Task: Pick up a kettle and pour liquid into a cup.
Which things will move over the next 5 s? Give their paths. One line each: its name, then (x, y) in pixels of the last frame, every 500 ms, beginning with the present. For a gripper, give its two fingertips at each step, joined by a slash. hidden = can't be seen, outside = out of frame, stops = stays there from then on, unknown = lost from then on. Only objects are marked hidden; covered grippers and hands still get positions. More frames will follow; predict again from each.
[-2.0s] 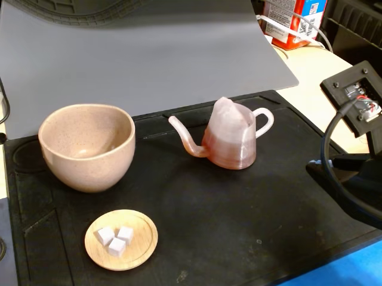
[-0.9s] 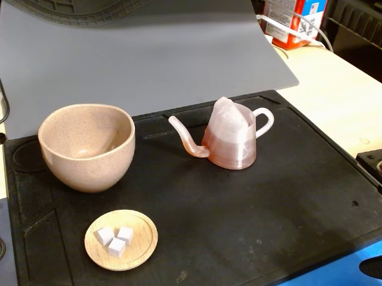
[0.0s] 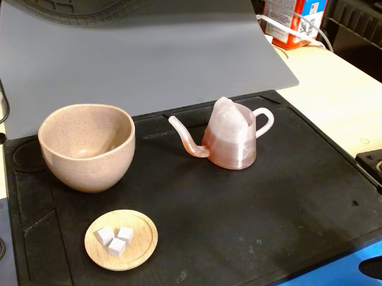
gripper: outside (364, 229)/(364, 229) (323, 147)/(323, 147) (310, 113)/(295, 118) (281, 116)/(261, 127) (264, 107)/(246, 118) (271, 106)/(253, 116) (268, 113)/(250, 123) (258, 109)/(242, 121) (257, 107)/(241, 118) (259, 103)/(244, 116)

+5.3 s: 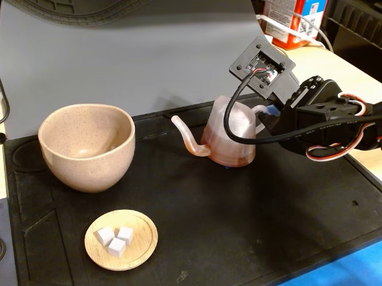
translucent pink kettle: (227, 133) (216, 106) (205, 79) (194, 74) (183, 78) (183, 75) (175, 72) (165, 72) (163, 68) (161, 63) (168, 72)
gripper: (263, 103)/(262, 104) (264, 93)/(263, 94) (243, 52)/(241, 54) (229, 44)/(227, 46) (220, 40)/(218, 41) (211, 35)/(210, 38) (206, 24)/(204, 27) (180, 15)/(179, 18) (179, 9)/(178, 12) (179, 1)/(178, 4) (185, 9)/(184, 11)

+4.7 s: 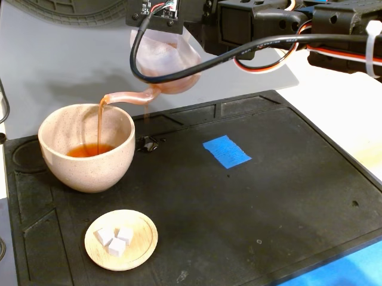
translucent pink kettle: (161, 63) (172, 77) (192, 107) (214, 109) (223, 124) (226, 131) stops
gripper: (179, 1)/(178, 4) (202, 32)/(200, 34) (224, 68)/(222, 70) (248, 88)/(246, 89) (254, 86)/(252, 88) (255, 92)/(254, 94) (256, 84)/(249, 91) (255, 100)/(244, 113) (262, 109)/(250, 123) (345, 52)/(345, 52) (366, 175)/(365, 175)

